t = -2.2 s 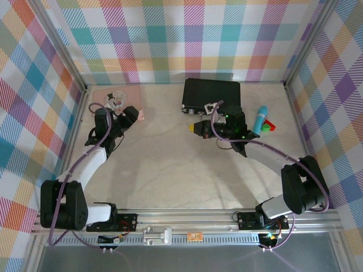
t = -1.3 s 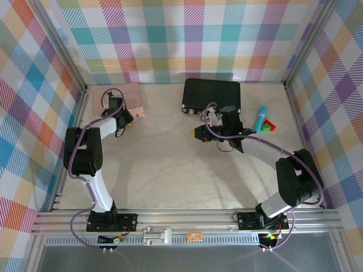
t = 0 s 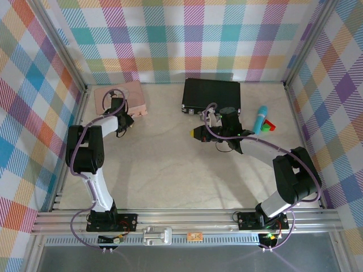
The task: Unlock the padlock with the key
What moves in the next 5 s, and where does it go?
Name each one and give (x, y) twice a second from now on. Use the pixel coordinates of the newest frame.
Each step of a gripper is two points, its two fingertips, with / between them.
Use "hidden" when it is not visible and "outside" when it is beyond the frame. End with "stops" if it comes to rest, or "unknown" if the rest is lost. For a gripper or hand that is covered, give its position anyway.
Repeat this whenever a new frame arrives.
pink case: (120, 101) (123, 104) (123, 104) (123, 104) (123, 106) (122, 119) (127, 121) (133, 124) (138, 126) stops
small silver key: (189, 132) (189, 132) (190, 133) (190, 133) (190, 134) (190, 139) (181, 140) (173, 140) (164, 141) (164, 139) (165, 137)
robot's left gripper: (122, 126)/(128, 122) (126, 129)/(134, 124) (128, 124)/(137, 120) (130, 127)/(137, 124) (134, 127)/(137, 125) (140, 138)/(142, 137) (150, 138)/(151, 137) (158, 135)/(159, 134) (159, 133)/(160, 132) stops
robot's right gripper: (191, 133)/(191, 133) (191, 133)/(191, 133) (192, 134)/(192, 134) (192, 134)/(192, 134) (192, 134)/(192, 134) (192, 141)/(192, 141) (183, 149)/(183, 149) (175, 144)/(175, 144) (167, 142)/(167, 142) (166, 141)/(166, 141) (167, 138)/(167, 138)

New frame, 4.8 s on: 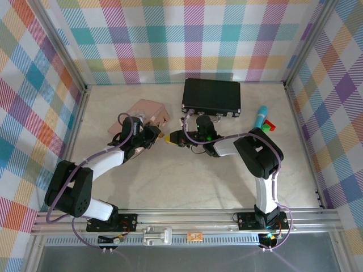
small silver key: (164, 138) (165, 135) (165, 135) (166, 135) (166, 135) (167, 133) (167, 132) (169, 133) (170, 137) (173, 143) (170, 143)
robot's right gripper: (166, 139)/(166, 139) (166, 137)/(166, 137) (166, 136)/(166, 136) (166, 134)/(166, 134) (167, 138)/(167, 138) (168, 137)/(168, 137) (169, 133)/(169, 133) (169, 133)/(169, 133) (171, 135)/(171, 135) (177, 142)/(177, 142) (174, 139)/(174, 139)

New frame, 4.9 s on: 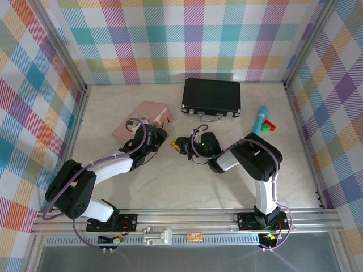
pink case: (143, 126) (143, 126) (142, 126) (140, 126) (139, 125) (140, 125) (143, 125) (144, 126) (139, 124) (135, 121) (135, 122)
small silver key: (170, 144) (174, 141) (175, 139) (173, 139) (169, 138) (168, 137) (165, 146) (162, 155) stops
robot's left gripper: (164, 133)/(165, 132) (165, 133)/(166, 132) (166, 133)/(167, 131) (164, 132)/(165, 130) (163, 129)/(164, 128) (165, 128)/(166, 127) (165, 130)/(166, 128) (162, 129)/(163, 128) (156, 134)/(157, 133) (153, 136)/(154, 135) (152, 140)/(153, 139)
robot's right gripper: (173, 142)/(173, 142) (177, 136)/(177, 136) (176, 136)/(176, 136) (174, 135)/(174, 135) (170, 134)/(170, 134) (169, 133)/(169, 133) (174, 132)/(174, 134) (176, 132)/(177, 134) (177, 141)/(182, 143) (170, 151)/(178, 149) (165, 155)/(171, 153)

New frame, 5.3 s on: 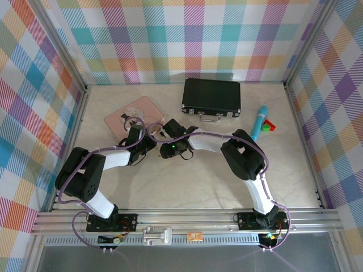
small silver key: (162, 155) (162, 154) (162, 154) hidden hidden hidden hidden hidden (176, 128) stops
robot's left gripper: (151, 141)/(153, 140) (141, 140)/(149, 134) (136, 141)/(144, 134) (153, 140)/(159, 132) (171, 144)/(172, 133) (183, 145)/(182, 134) (183, 139)/(183, 136) (184, 137)/(184, 137) (176, 119)/(176, 119) (173, 118)/(174, 117) (173, 116)/(173, 116)
robot's right gripper: (164, 155)/(169, 153) (165, 154)/(168, 153) (166, 153)/(166, 153) (180, 141)/(180, 141) (180, 139)/(180, 139) (180, 139)/(180, 139) (182, 139)/(182, 139) (185, 138)/(185, 138) (187, 131)/(192, 133) (177, 126)/(179, 129) (175, 127)/(175, 128)

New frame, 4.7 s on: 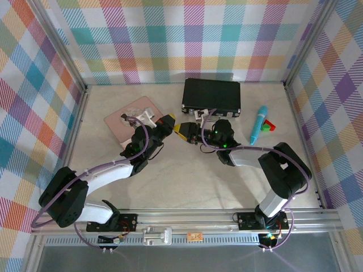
robot's left gripper: (173, 115)/(173, 115) (173, 116)/(173, 116) (170, 117)/(171, 117) (168, 118)/(168, 118) (167, 118)/(167, 118) (167, 117)/(167, 117) (166, 117)/(166, 117) (166, 117)/(166, 117) (164, 120)/(168, 115) (154, 122)/(160, 115) (170, 123)/(172, 120)

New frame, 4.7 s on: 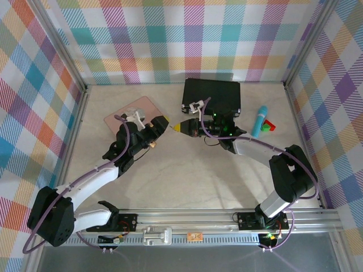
small silver key: (172, 128) (172, 128) (171, 127) (169, 127) (168, 127) (171, 131) (182, 135) (187, 136) stops
robot's left gripper: (163, 125)/(168, 119) (171, 121)/(171, 121) (168, 119)/(168, 119) (167, 119)/(167, 119) (166, 120)/(166, 120) (142, 130)/(152, 121) (137, 149)/(151, 140) (141, 150)/(154, 143) (148, 143)/(157, 139) (149, 139)/(153, 137) (157, 136)/(158, 135)
robot's right gripper: (175, 128)/(175, 128) (174, 128)/(174, 128) (173, 125)/(175, 127) (171, 128)/(172, 129) (171, 128)/(171, 128) (174, 132)/(174, 132) (185, 137)/(185, 137) (190, 138)/(190, 138) (190, 139)/(190, 139) stops

